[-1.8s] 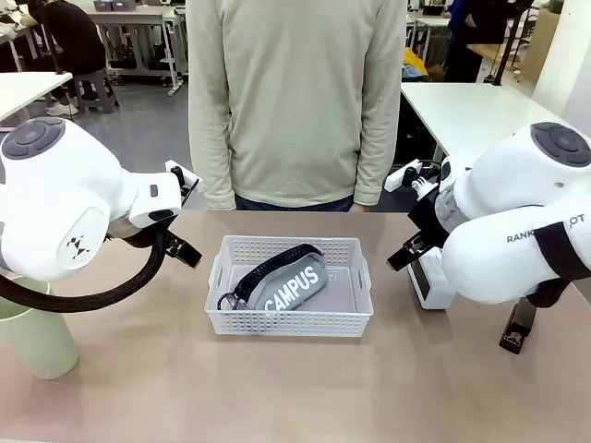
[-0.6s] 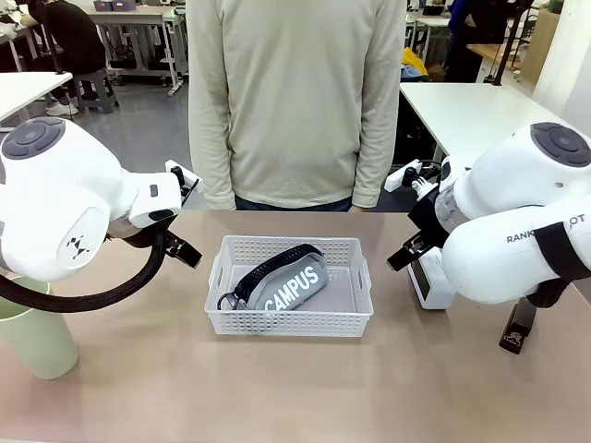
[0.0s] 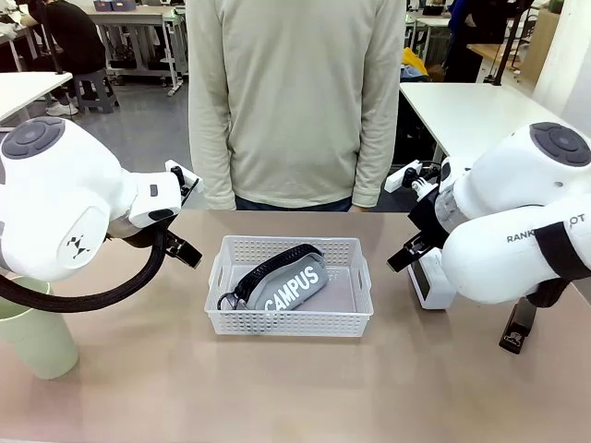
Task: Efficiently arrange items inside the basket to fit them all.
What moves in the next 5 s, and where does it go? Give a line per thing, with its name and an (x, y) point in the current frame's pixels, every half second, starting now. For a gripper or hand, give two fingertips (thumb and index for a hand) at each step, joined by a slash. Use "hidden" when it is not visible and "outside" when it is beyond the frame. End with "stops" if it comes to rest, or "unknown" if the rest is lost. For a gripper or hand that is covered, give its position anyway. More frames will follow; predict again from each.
grey CAMPUS zipper pouch: (282, 281) (282, 281) (282, 281) (282, 281) (316, 280) (337, 280) stops
hand on the left: outside outside (243, 181)/(246, 199) (267, 275)/(231, 296) (315, 277)/(300, 305) (308, 239)/(304, 263) (253, 181)/(249, 192) outside outside outside outside
hand on the right: (348, 221)/(355, 233) (349, 198)/(356, 207) (344, 184)/(348, 205) (296, 244)/(300, 265) (313, 242)/(327, 265) (326, 220)/(342, 238) (325, 198)/(332, 209) (312, 213)/(319, 225) (310, 215)/(318, 227) (318, 217)/(325, 229) (337, 216)/(344, 228)
robot's left gripper: (196, 264)/(164, 244) (168, 220)/(134, 208) (13, 151)/outside outside outside outside stops
robot's right gripper: (421, 245)/(390, 266) (456, 216)/(421, 228) outside outside outside outside outside (587, 215)/(558, 179) (479, 243)/(435, 229) (459, 265)/(414, 261) (455, 274)/(412, 269)

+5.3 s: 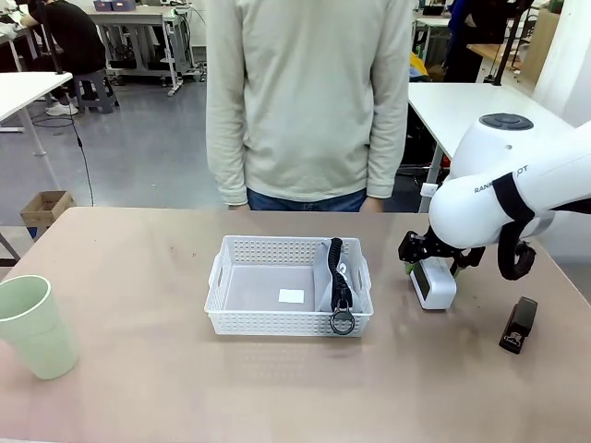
white digital clock: (432, 277) (432, 277) (432, 277) (432, 277) (433, 247) (398, 225) (307, 243) (288, 280) (288, 288) stops
hand on the left: (248, 221)/(241, 233) (267, 218)/(260, 230) (239, 221)/(232, 233) outside outside (241, 223)/(234, 235) (256, 221)/(248, 233) stops
hand on the right: (359, 216)/(367, 228) (371, 217)/(379, 229) (344, 217)/(352, 229) (335, 215)/(343, 227) (340, 215)/(347, 227) (351, 215)/(358, 227) (362, 216)/(369, 228) (360, 216)/(368, 228) stops
robot's right gripper: (450, 277)/(408, 272) (445, 279)/(412, 275) (432, 282)/(423, 281) (439, 283)/(417, 280) (444, 262)/(420, 260) (410, 207)/(384, 210) (310, 235)/(286, 245) (291, 274)/(270, 284) (292, 289)/(273, 299) (293, 288)/(265, 300) (296, 284)/(261, 299)

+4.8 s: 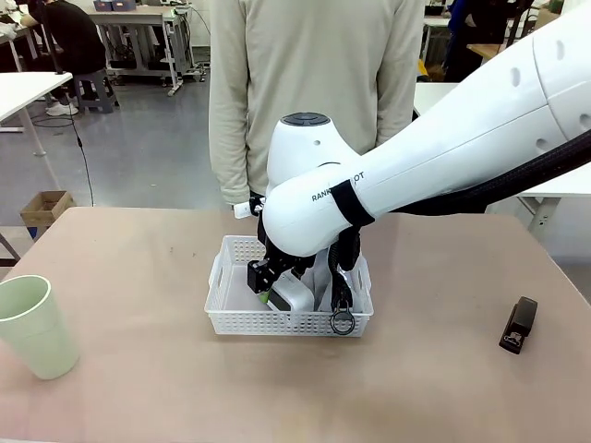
white digital clock: (284, 288) (284, 288) (284, 288) (284, 288) (285, 288) (306, 285) (306, 285) (286, 294) (275, 302) stops
hand on the left: (253, 221)/(246, 233) (254, 220)/(247, 232) (259, 212)/(251, 225) (270, 198)/(263, 210) (268, 258)/(258, 288) (287, 258)/(285, 276) (288, 251)/(287, 272) (262, 264)/(248, 289) (255, 232)/(242, 258) (252, 179)/(257, 189) (227, 215)/(222, 226)
hand on the right: (358, 216)/(366, 228) (355, 215)/(362, 227) (346, 209)/(354, 221) (322, 190)/(326, 205) (267, 256)/(278, 287) (274, 243)/(291, 284) (279, 238)/(293, 280) (272, 236)/(280, 277) (284, 212)/(273, 244) (313, 178)/(300, 189) (329, 205)/(332, 217)
robot's right gripper: (293, 287)/(264, 300) (293, 273)/(257, 289) (341, 195)/(300, 196) (523, 182)/(509, 144) outside outside outside outside outside outside (589, 244)/(563, 204)

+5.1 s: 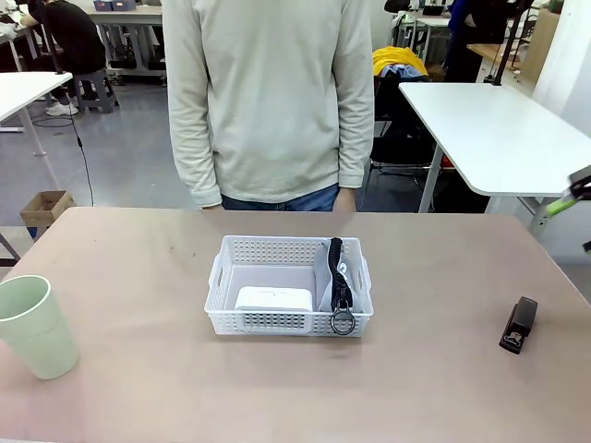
black stapler: (519, 325) (519, 325) (519, 325) (519, 325) (519, 325) (519, 325) (519, 325) (519, 325) (520, 323) (513, 289) (484, 228)
hand on the left: (223, 222)/(215, 234) outside (224, 222)/(217, 234) (244, 221)/(236, 233) (244, 221)/(236, 233) (245, 221)/(237, 233) stops
hand on the right: (332, 210)/(339, 222) (336, 214)/(343, 226) (335, 214)/(343, 226) (350, 214)/(357, 226) stops
robot's right gripper: (582, 252)/(545, 216) (563, 295)/(502, 282) (547, 311)/(492, 301) (544, 324)/(493, 311) (547, 328)/(494, 308) (548, 333)/(495, 311) (545, 344)/(492, 322) (524, 341)/(509, 335) (524, 338)/(504, 330) (532, 309)/(512, 302) (484, 224)/(465, 221)

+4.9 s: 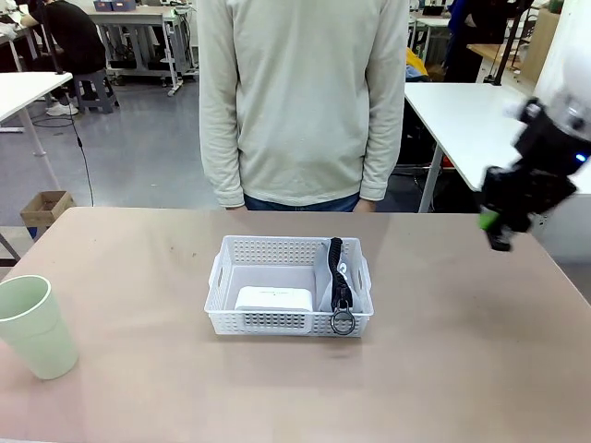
black stapler: (499, 224) (426, 241) (353, 259) (281, 276) (281, 280) (282, 281) (279, 279) (278, 279) (278, 279) (278, 279) (276, 285)
hand on the left: (248, 221)/(241, 234) (249, 221)/(241, 234) (249, 221)/(242, 234) (249, 221)/(242, 234) (249, 221)/(242, 234) (249, 221)/(242, 234) (249, 221)/(242, 234) (248, 221)/(241, 233) (258, 196)/(254, 207) (266, 207)/(264, 225) (270, 255)/(267, 271)
hand on the right: (353, 216)/(360, 228) (354, 216)/(361, 228) (355, 217)/(363, 229) (356, 217)/(364, 229) (356, 217)/(364, 229) (356, 217)/(364, 229) (356, 217)/(364, 229) (356, 217)/(364, 229) (337, 192)/(341, 204) (300, 211)/(296, 228) (287, 260)/(285, 279)
robot's right gripper: (509, 234)/(489, 230) (378, 214)/(362, 216) (299, 247)/(286, 254) (290, 276)/(279, 283) (290, 283)/(279, 289) (290, 282)/(279, 288) (295, 278)/(276, 289) (300, 270)/(271, 286) (328, 205)/(292, 213) (505, 177)/(477, 145) (574, 219)/(573, 168)

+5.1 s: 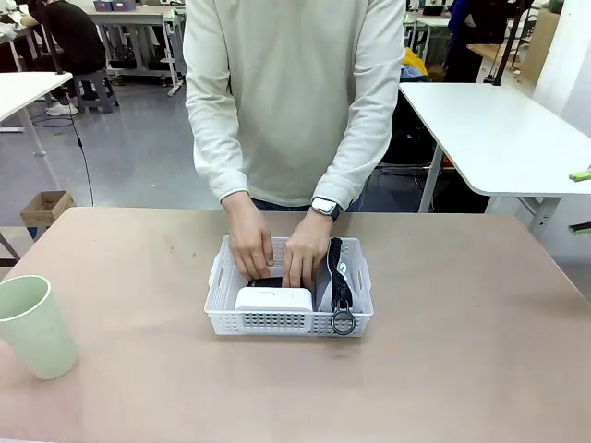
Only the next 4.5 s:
hand on the left: (271, 263)/(267, 279) (272, 272)/(269, 286) (255, 255)/(251, 268) (239, 238)/(233, 250) (223, 221)/(215, 233) (225, 221)/(217, 234) (228, 221)/(220, 233) (240, 220)/(232, 232) (253, 219)/(245, 231) (257, 219)/(250, 231)
hand on the right: (287, 268)/(286, 287) (286, 271)/(290, 287) (303, 250)/(307, 265) (319, 229)/(325, 243) (336, 208)/(343, 221) (339, 211)/(345, 223) (338, 212)/(345, 224) (344, 213)/(352, 225) (358, 215)/(366, 227) (363, 215)/(370, 227)
robot's right gripper: (571, 227)/(571, 178) (556, 239)/(555, 192) stops

